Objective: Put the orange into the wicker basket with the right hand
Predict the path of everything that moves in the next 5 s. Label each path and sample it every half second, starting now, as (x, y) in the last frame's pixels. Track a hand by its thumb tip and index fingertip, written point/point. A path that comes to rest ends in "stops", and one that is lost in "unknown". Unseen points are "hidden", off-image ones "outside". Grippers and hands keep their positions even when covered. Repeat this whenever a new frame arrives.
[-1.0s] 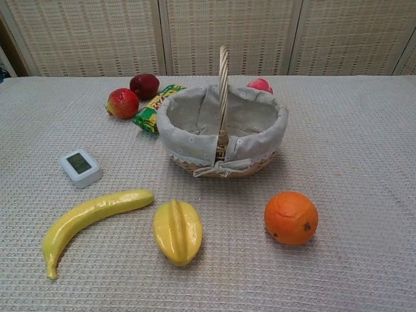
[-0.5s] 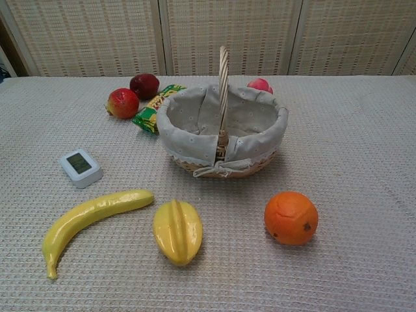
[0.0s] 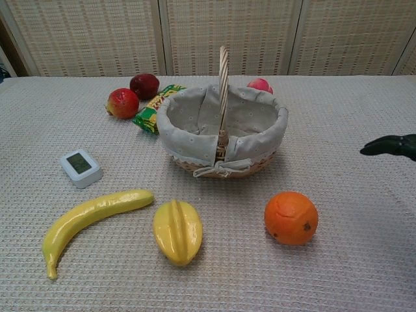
orange: (291, 218) (291, 218) (291, 218) (289, 194) (318, 85) (274, 84) (266, 90) (255, 105) (223, 132) (218, 139) (235, 145)
right robot hand: (415, 240)/(361, 152) (338, 262)/(276, 181) (309, 261)/(263, 190) (282, 220)/(259, 181) (306, 109)/(286, 66) (261, 102)/(254, 72) (253, 112)/(247, 78) (253, 116)/(248, 62) (255, 106)/(251, 35) (292, 111)/(277, 29) outside

